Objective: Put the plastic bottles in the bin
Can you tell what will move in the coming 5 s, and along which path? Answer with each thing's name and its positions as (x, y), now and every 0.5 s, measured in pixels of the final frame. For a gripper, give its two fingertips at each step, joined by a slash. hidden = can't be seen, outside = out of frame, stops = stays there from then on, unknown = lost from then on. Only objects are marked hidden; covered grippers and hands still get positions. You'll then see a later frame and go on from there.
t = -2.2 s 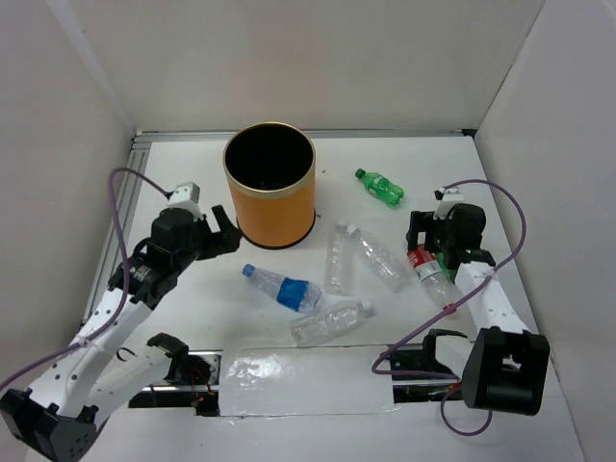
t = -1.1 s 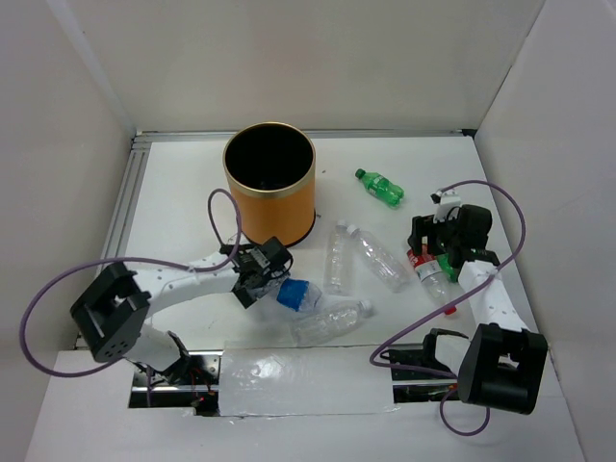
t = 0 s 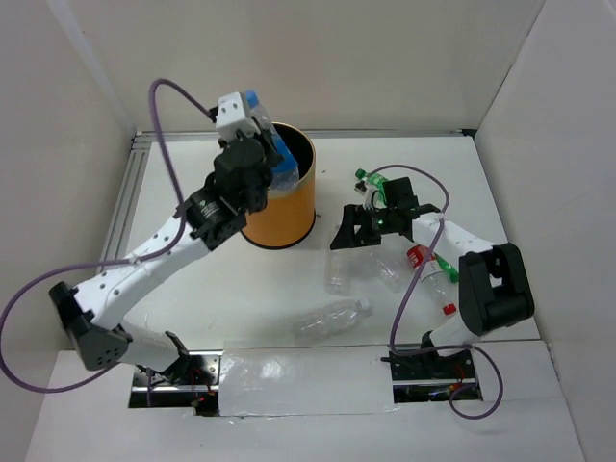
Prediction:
clear bottle with blue label: (274, 145) (270, 171) hidden hidden hidden hidden hidden hidden hidden hidden hidden
clear plastic bottle: (338, 258) (340, 257) (346, 228) (317, 103) (272, 157) (265, 182) (267, 183) (269, 185) hidden hidden hidden
clear plastic bottle: (330, 320) (330, 323) (330, 323) (330, 323) (332, 315) (331, 233) (291, 154) (269, 154) (287, 171) stops
clear plastic bottle: (378, 258) (378, 258) (377, 257) (368, 255) (373, 253) (377, 252) (373, 254) (369, 255) (357, 202) (308, 132) (267, 158)
robot's left gripper: (264, 131)/(267, 130) (227, 135)/(261, 126) (266, 205)/(298, 223) (299, 292)/(319, 319) (310, 305)/(328, 327) (330, 286)/(334, 291) (249, 127)/(261, 127) (238, 141)/(269, 142) (274, 225)/(295, 235) (277, 285)/(301, 295) (296, 284)/(321, 296)
robot's right gripper: (331, 246)/(348, 245) (325, 254)/(347, 254) (335, 218)/(346, 214) (304, 98)/(313, 89) (272, 135)/(289, 121) (378, 187)/(401, 176) (382, 232)/(405, 221) (358, 253)/(378, 239) (360, 235)/(369, 228) (293, 126)/(300, 112) (263, 143)/(281, 120)

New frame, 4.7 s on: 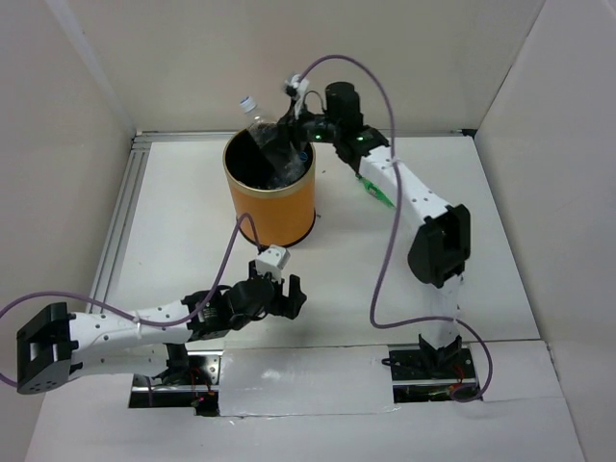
clear plastic bottle: (271, 142) (264, 167) (263, 172) stops
green plastic bottle: (381, 188) (381, 188) (381, 188) (372, 179) (310, 121) (270, 113) (263, 143) stops
clear bottle with red label: hidden (432, 270) (432, 270) (432, 270) (432, 270) (432, 270) hidden (433, 270) (433, 270) (425, 275) (415, 283)
green plastic bottle: hidden (445, 253) (445, 253) (445, 253) (445, 253) (445, 253) hidden (445, 253) (447, 253) (441, 254) (432, 255)
robot's left gripper: (280, 285)/(306, 296) (317, 280)/(342, 293) (322, 283)/(347, 295) (314, 284)/(338, 296) (307, 288)/(331, 300) (311, 285)/(335, 297) (370, 275)/(394, 281) (400, 271)/(423, 263) (412, 265)/(435, 254) (408, 267)/(432, 258) (391, 271)/(417, 265)
robot's right gripper: (259, 149)/(269, 131) (322, 119)/(346, 99) (359, 183)/(376, 167) (370, 190)/(379, 180) (317, 73)/(330, 51) (250, 133)/(264, 113) (391, 92)/(398, 89) (441, 203)/(451, 201) (441, 242)/(466, 239) (431, 260)/(454, 258) (423, 260)/(443, 257)

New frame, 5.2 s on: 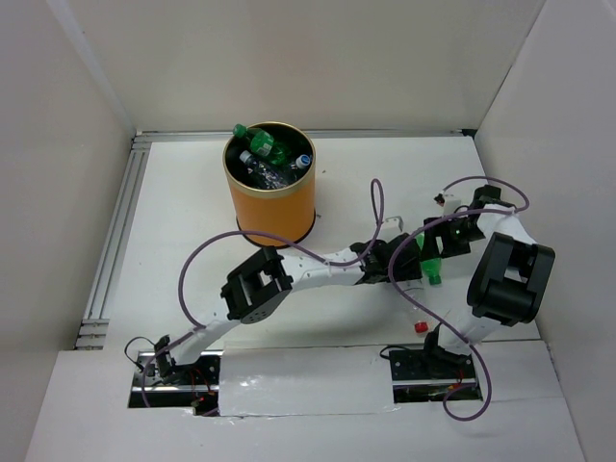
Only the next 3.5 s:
clear bottle with red label: (411, 287) (374, 254) (326, 162) (281, 140) (265, 171) (256, 175) stops
green plastic bottle: (429, 255) (429, 255) (428, 255) (428, 255) (428, 255) (374, 125) (272, 130) (284, 160)
robot's left gripper: (393, 276)/(418, 273) (364, 282)/(377, 283) (309, 129)/(327, 130) (234, 114)/(250, 110) (238, 153)/(274, 152) (233, 233)/(265, 242) (233, 282)/(263, 286) (245, 278)/(275, 284)
robot's right gripper: (420, 259)/(441, 256) (418, 256)/(442, 251) (419, 261)/(443, 255) (416, 264)/(440, 258) (417, 263)/(434, 258) (369, 141)/(386, 120) (256, 146)/(266, 125) (312, 128)/(340, 107)

